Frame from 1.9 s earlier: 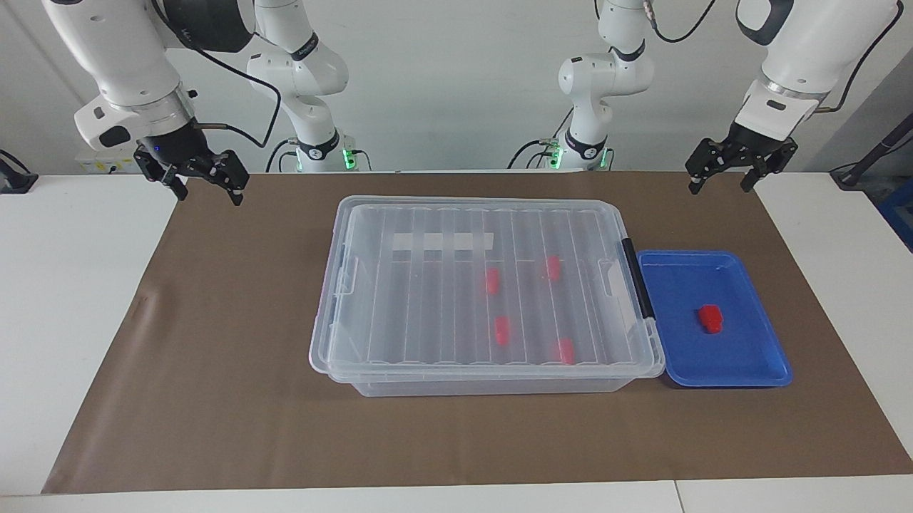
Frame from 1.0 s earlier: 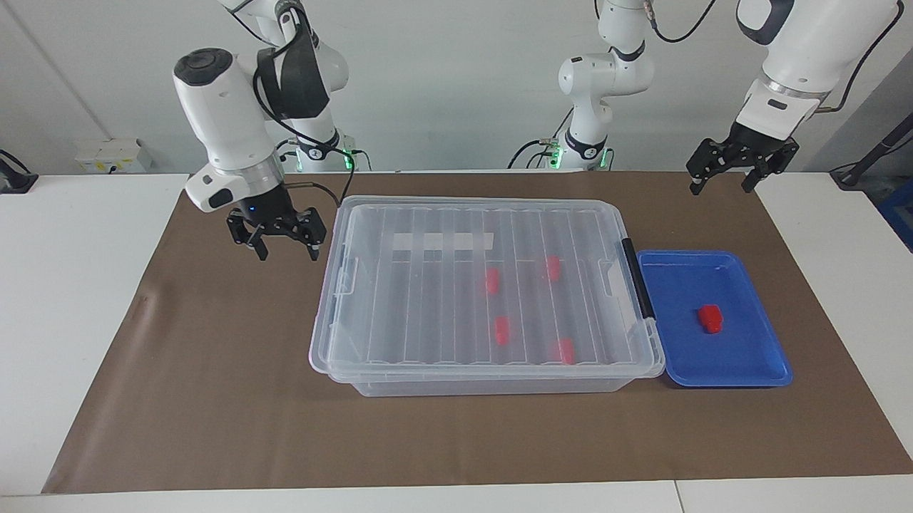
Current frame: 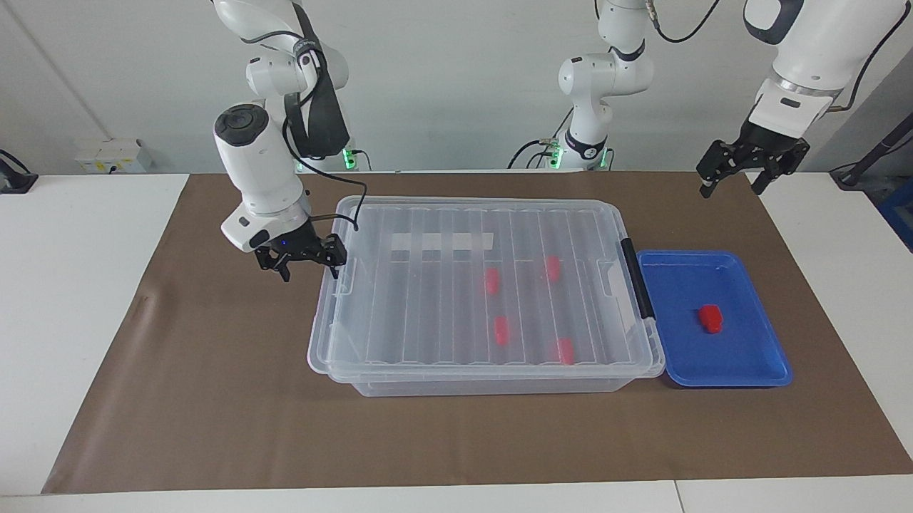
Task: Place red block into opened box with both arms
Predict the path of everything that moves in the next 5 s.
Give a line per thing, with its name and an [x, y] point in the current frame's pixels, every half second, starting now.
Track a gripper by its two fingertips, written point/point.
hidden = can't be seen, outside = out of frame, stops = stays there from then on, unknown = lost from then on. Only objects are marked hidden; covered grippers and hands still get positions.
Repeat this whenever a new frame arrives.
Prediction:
clear plastic lid: [481, 279] [448, 280] [421, 281] [400, 280] [393, 279] stops
red block: [710, 318] [710, 318] [710, 318] [710, 318] [710, 318] [710, 318] [713, 319] [725, 315] [710, 290] [660, 274] [618, 285]
robot's left gripper: [709, 193]/[757, 189] [732, 209]/[782, 206] [725, 262]/[772, 262] [727, 294]/[771, 293] [713, 317]/[753, 315] [703, 321]/[742, 319] [703, 325]/[726, 324] [713, 323]/[728, 322] [726, 286]/[742, 285] [633, 273]/[648, 269] [605, 294]/[621, 291]
robot's right gripper: [290, 279]/[335, 278] [256, 280]/[303, 282] [231, 276]/[278, 281] [210, 271]/[257, 279] [203, 268]/[250, 276] [195, 259]/[243, 268] [183, 214]/[233, 224] [184, 182]/[234, 191] stops

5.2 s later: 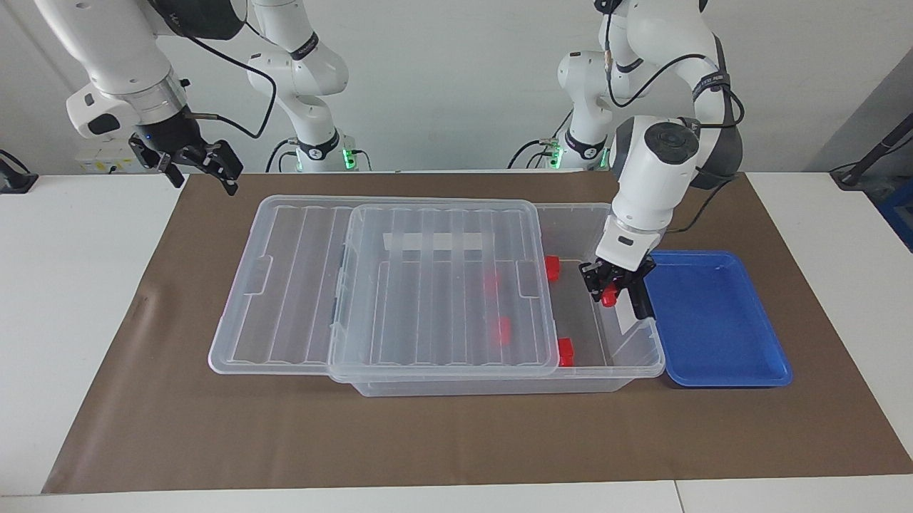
red block: [608, 294] [587, 302] [580, 308] [572, 314] stops
robot's left gripper: [599, 298]/[614, 295] [577, 307]/[591, 305] [570, 315]/[584, 313] [565, 320]/[578, 318] [560, 320]/[587, 316] [560, 318]/[591, 311] [573, 294]/[611, 283] [582, 283]/[621, 271] [666, 217]/[714, 206] [724, 186]/[774, 179] [703, 177]/[754, 173]
robot's right gripper: [183, 182]/[232, 191] [183, 182]/[232, 191] [180, 182]/[229, 191] [180, 182]/[229, 191] [180, 182]/[229, 191] [181, 182]/[230, 191] [181, 182]/[230, 191] [179, 184]/[229, 192] [152, 212]/[202, 217] [182, 272]/[193, 272] [215, 292]/[216, 292]

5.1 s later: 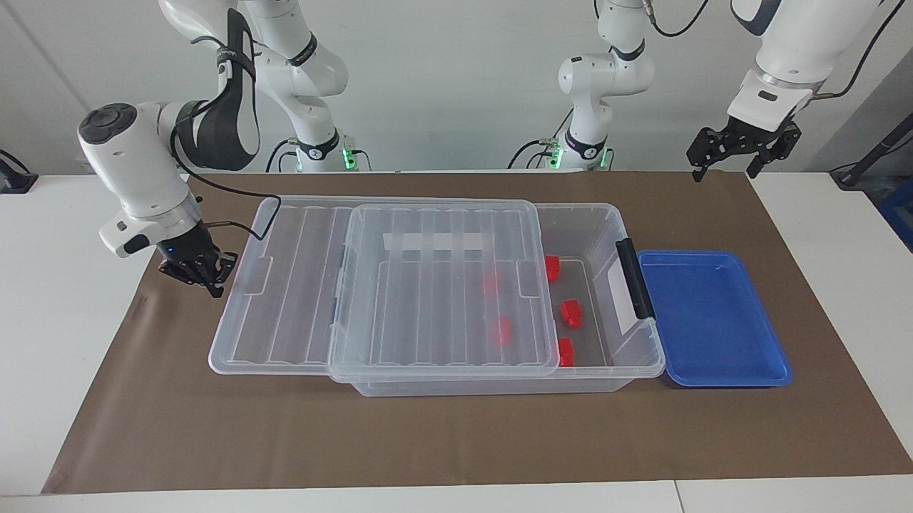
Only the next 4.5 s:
clear plastic lid: [391, 279] [406, 279] [431, 279] [455, 279] [470, 279] [474, 279] [480, 279] stops
robot's right gripper: [219, 292]/[219, 292] [247, 294]/[247, 294] [271, 296]/[271, 296] [298, 296]/[299, 296] [311, 297]/[312, 297] [314, 296]/[315, 296] [321, 295]/[322, 295] [322, 295]/[322, 295] [271, 278]/[289, 278] [200, 204]/[250, 210]

